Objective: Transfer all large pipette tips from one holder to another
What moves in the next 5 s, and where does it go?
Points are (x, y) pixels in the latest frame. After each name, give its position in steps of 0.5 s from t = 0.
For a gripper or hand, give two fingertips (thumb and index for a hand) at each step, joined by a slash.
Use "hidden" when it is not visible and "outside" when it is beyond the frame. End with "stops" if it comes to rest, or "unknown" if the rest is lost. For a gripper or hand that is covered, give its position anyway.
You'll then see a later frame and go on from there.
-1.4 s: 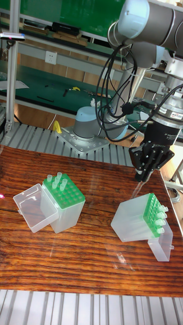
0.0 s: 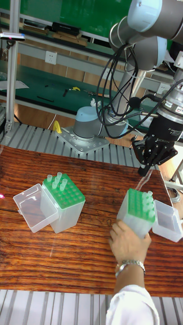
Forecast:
clear tip box with green rack: (54, 205) (54, 205) (54, 205) (49, 204) (41, 203) (33, 203) (26, 202) stops
clear tip box with green rack: (146, 216) (146, 218) (146, 219) (146, 220) (146, 220) (146, 220) (146, 220) (147, 219) stops
large translucent pipette tip: (59, 201) (59, 201) (59, 201) (55, 201) (47, 201) (39, 201) (32, 201) stops
black two-finger gripper: (140, 174)/(144, 176) (141, 177)/(145, 179) (142, 180)/(146, 181) (146, 181)/(150, 183) (150, 182)/(154, 183) (153, 181)/(157, 183) (156, 180)/(160, 182) (156, 181)/(160, 182) (157, 181)/(161, 182) (154, 180)/(158, 181) (152, 179)/(156, 180)
human hand with wristwatch: (148, 234)/(119, 220) (120, 226)/(107, 213) (91, 219)/(96, 207) (64, 217)/(83, 205) (37, 218)/(71, 206) (42, 216)/(65, 211) (55, 214)/(61, 217) (94, 229)/(93, 226) (134, 245)/(124, 235) outside outside

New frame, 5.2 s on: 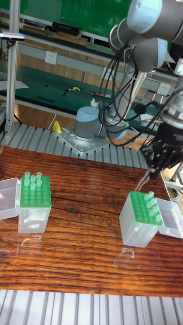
black two-finger gripper: (151, 178)/(154, 179) (126, 178)/(130, 179) (102, 178)/(105, 179) (82, 179)/(85, 179) (80, 179)/(83, 180) (84, 181)/(87, 182) (91, 183)/(95, 184) (74, 180)/(77, 181) (56, 177)/(59, 178) (50, 178)/(56, 179) (42, 178)/(53, 179)

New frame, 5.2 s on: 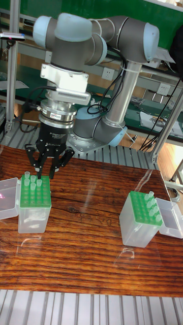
black two-finger gripper: (39, 178)/(51, 179) (33, 184)/(45, 185) (28, 189)/(39, 190) (28, 188)/(39, 189) (28, 188)/(38, 188) (28, 188)/(38, 188) (28, 188)/(39, 188) (29, 189)/(38, 189) (29, 189)/(38, 189) stops

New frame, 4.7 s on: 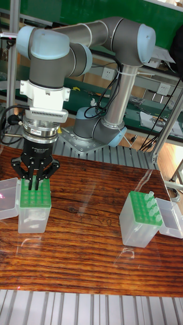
clear tip box with green rack: (26, 202) (26, 203) (26, 203) (28, 203) (30, 203) (32, 204) (33, 204) (34, 204) (35, 204) stops
large translucent pipette tip: (32, 201) (33, 200) (33, 199) (35, 194) (37, 189) (40, 186) (43, 184) (45, 182) (45, 181) stops
black two-finger gripper: (30, 190)/(37, 190) (30, 188)/(37, 189) (31, 187)/(38, 187) (33, 182)/(40, 183) (36, 177)/(43, 178) (39, 174)/(46, 175) (42, 172)/(49, 172) (44, 170)/(51, 170) stops

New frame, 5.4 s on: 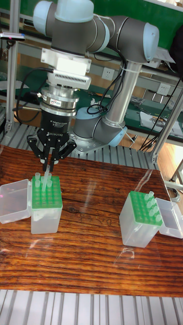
clear tip box with green rack: (36, 204) (37, 205) (37, 206) (37, 206) (39, 208) (42, 212) (46, 215) (45, 214) (44, 211) (43, 209) (43, 209)
large translucent pipette tip: (45, 183) (46, 185) (46, 187) (47, 188) (47, 190) (47, 192) (47, 194) (47, 192) (47, 190) stops
black two-finger gripper: (44, 171)/(51, 171) (45, 173)/(52, 173) (45, 175)/(52, 175) (46, 177)/(52, 177) (46, 178)/(53, 179) (46, 180)/(53, 180) (47, 182)/(54, 182) (47, 181)/(54, 181) (46, 179)/(53, 179) stops

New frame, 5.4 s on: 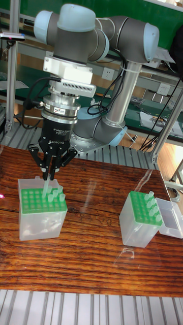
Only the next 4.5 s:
clear tip box with green rack: (42, 210) (43, 211) (44, 211) (43, 215) (43, 219) (43, 218) (43, 218) (43, 218) (43, 217) (42, 216)
large translucent pipette tip: (45, 191) (46, 191) (46, 191) (45, 200) (45, 210) (45, 207) (45, 203) (46, 198) (48, 192) (49, 187)
black two-finger gripper: (45, 180)/(52, 180) (46, 180)/(52, 180) (46, 180)/(53, 180) (45, 189)/(52, 189) (44, 199)/(51, 199) (44, 196)/(51, 196) (45, 191)/(52, 191) (46, 186)/(53, 186) (47, 180)/(54, 180) (49, 174)/(55, 174)

